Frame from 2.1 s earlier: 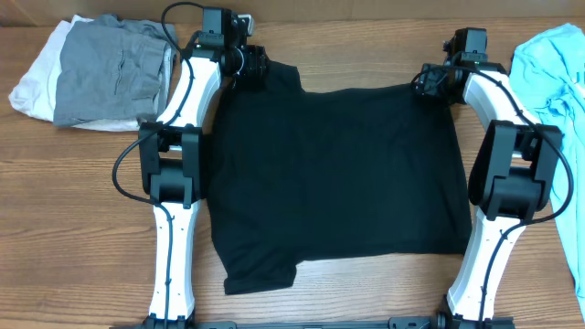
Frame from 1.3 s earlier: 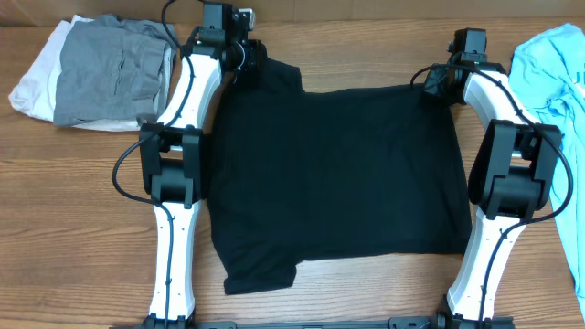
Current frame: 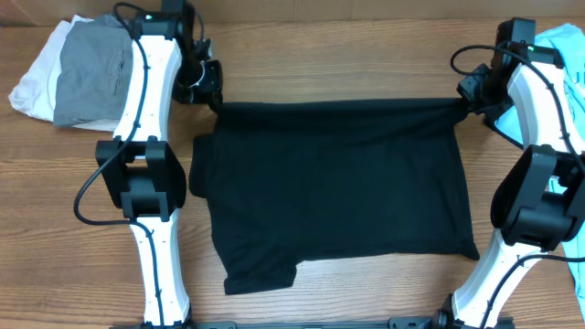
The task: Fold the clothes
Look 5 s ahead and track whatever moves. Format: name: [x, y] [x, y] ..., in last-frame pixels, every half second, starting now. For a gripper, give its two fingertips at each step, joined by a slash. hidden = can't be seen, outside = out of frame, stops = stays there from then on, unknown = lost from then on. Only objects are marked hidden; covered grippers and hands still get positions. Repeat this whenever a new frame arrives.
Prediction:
black t-shirt: [329, 186] [329, 192] [329, 195] [329, 199] stops
robot's left gripper: [214, 101]/[214, 101] [219, 124]/[219, 124] [228, 134]/[228, 134] [221, 152]/[221, 152] [218, 173]/[218, 173] [191, 175]/[233, 174] [199, 158]/[239, 156] [209, 160]/[238, 157] [198, 172]/[225, 169] [210, 175]/[236, 170] [227, 172]/[227, 172]
robot's right gripper: [469, 106]/[469, 106] [461, 117]/[461, 117] [468, 133]/[468, 133] [467, 138]/[467, 138] [466, 142]/[474, 149] [453, 127]/[485, 152] [444, 120]/[476, 146] stops

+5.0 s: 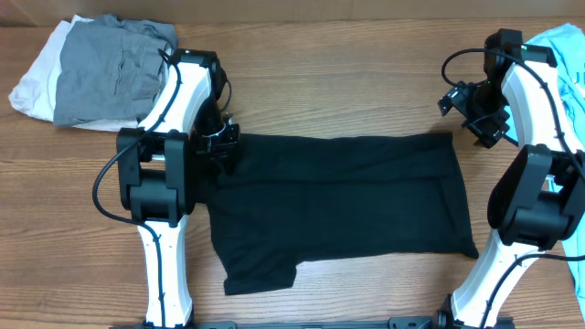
robot's left gripper: [227, 172]/[227, 172] [236, 171]/[236, 171] [235, 177]/[236, 177] [227, 198]/[228, 198] [209, 194]/[242, 195] [216, 181]/[236, 180] [225, 187]/[225, 187] [225, 178]/[242, 179] [230, 156]/[256, 158] [232, 162]/[257, 164] [239, 164]/[254, 166]
robot's right gripper: [444, 117]/[476, 143] [442, 117]/[474, 143] [437, 123]/[470, 148] [437, 124]/[470, 148] [434, 126]/[468, 150] [420, 123]/[454, 146] stops

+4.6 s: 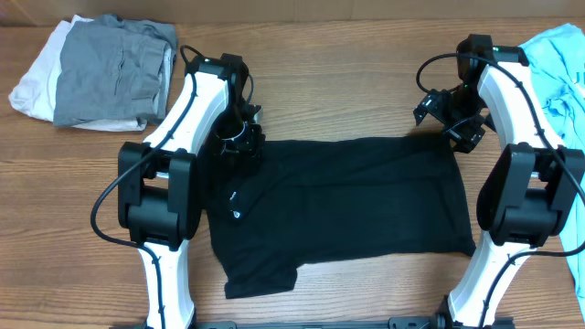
robot's left gripper: [233, 162]/[257, 164] [243, 165]/[251, 166] [245, 175]/[245, 175] [248, 176]/[248, 176] [231, 181]/[269, 192] [236, 165]/[265, 171] [234, 179]/[264, 186] stops
robot's right gripper: [418, 126]/[452, 150] [418, 125]/[452, 149] [420, 133]/[450, 153] [430, 133]/[463, 156] [422, 151]/[455, 173] [407, 156]/[434, 176] [419, 165]/[428, 173] [411, 160]/[430, 175] [405, 151]/[430, 172] [414, 158]/[432, 174] [413, 163]/[430, 177]

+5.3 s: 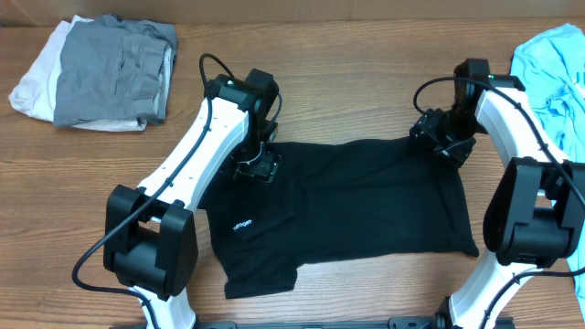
black t-shirt: [329, 205] [329, 205] [329, 205] [329, 206] [329, 206] [329, 206] [328, 206] [324, 201] [314, 187] [305, 174] [304, 174]
robot's left gripper: [235, 176]/[266, 184] [235, 176]/[266, 184] [235, 176]/[266, 184] [236, 177]/[265, 184] [236, 177]/[265, 184] [257, 180]/[257, 180] [250, 197]/[250, 197] [238, 200]/[238, 200] [219, 168]/[219, 168] [199, 153]/[202, 152] [179, 105]/[210, 97]
robot's right gripper: [411, 142]/[438, 164] [411, 153]/[432, 169] [424, 165]/[430, 169] [446, 170]/[450, 172] [450, 177]/[469, 187] [432, 171]/[456, 184] [422, 170]/[422, 170] [419, 165]/[419, 166] [419, 149]/[419, 149] [423, 144]/[423, 144] [452, 81]/[468, 95]

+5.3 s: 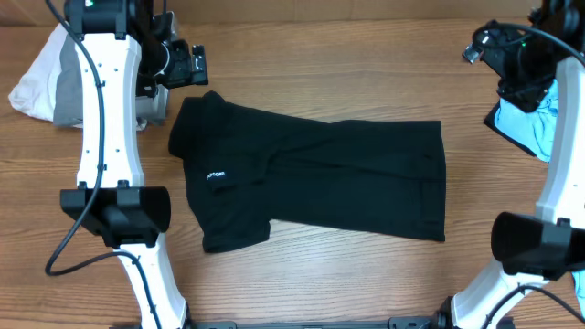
robot's left gripper: [158, 92]/[205, 81] [136, 159]/[192, 145] [171, 234]/[217, 217] [178, 247]/[218, 230] [186, 250]/[221, 234] [196, 248]/[210, 241] [200, 248]/[211, 242] [204, 247]/[214, 241] [214, 243]/[214, 243] [212, 247]/[212, 247] [203, 203]/[203, 202]
robot's right gripper: [462, 64]/[503, 97] [466, 103]/[512, 134] [424, 187]/[463, 215] [417, 195]/[452, 226] [419, 188]/[453, 218] [426, 195]/[456, 225] [423, 214]/[449, 242] [414, 224]/[434, 252] [421, 237]/[426, 245] [434, 239]/[434, 239] [443, 195]/[443, 195]

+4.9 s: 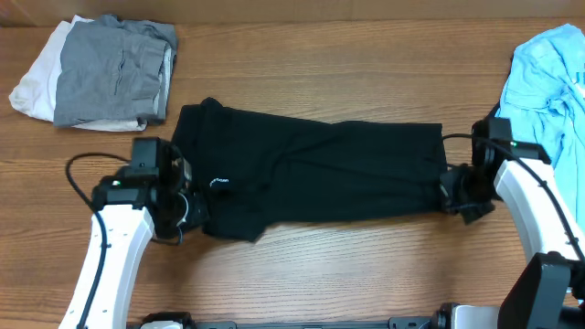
black t-shirt: [300, 170] [306, 160] [310, 154] stops
robot's left gripper: [204, 215]/[204, 215] [207, 175]/[207, 175] [206, 148]/[206, 148] [206, 131]/[206, 130] [196, 135]/[222, 125] [194, 139]/[234, 126] [228, 184]/[263, 172] [239, 171]/[265, 158] [248, 165]/[259, 158] [258, 142]/[258, 141] [248, 119]/[259, 114]
robot's right gripper: [443, 204]/[443, 204] [433, 171]/[433, 171] [434, 154]/[434, 154] [430, 149]/[430, 149] [421, 134]/[438, 163] [431, 101]/[464, 133] [423, 107]/[458, 138] stops

